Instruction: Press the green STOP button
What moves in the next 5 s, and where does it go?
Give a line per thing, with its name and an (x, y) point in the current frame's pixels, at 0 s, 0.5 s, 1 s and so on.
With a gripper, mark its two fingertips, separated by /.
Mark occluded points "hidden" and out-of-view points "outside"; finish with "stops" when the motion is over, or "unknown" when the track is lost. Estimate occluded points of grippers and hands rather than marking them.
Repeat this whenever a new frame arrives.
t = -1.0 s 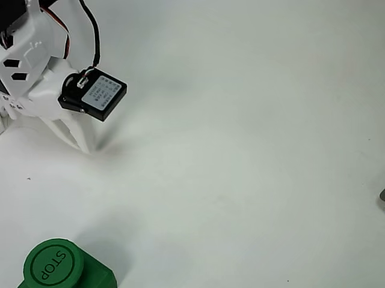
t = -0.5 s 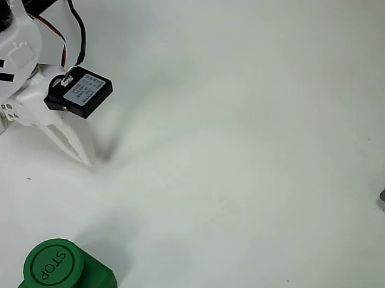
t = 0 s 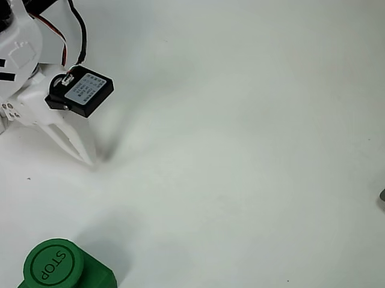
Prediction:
white gripper: (88, 164)/(94, 166) (89, 143)/(96, 144) (65, 146)/(72, 148) (51, 171)/(59, 174) (38, 196)/(46, 200) (28, 230)/(37, 233) (36, 247)/(45, 250) (49, 253)/(57, 257) (46, 257)/(54, 262) (39, 266)/(48, 270) (41, 273)/(49, 278)

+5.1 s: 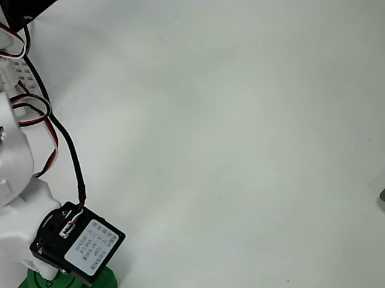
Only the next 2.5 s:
green STOP button: (66, 283) (71, 281) (82, 268) (83, 250) (82, 242) (82, 242)
white gripper: (42, 275)/(50, 280) (51, 275)/(58, 280) (64, 262)/(72, 266) (64, 236)/(72, 240) (65, 229)/(72, 233) (60, 220)/(69, 225)

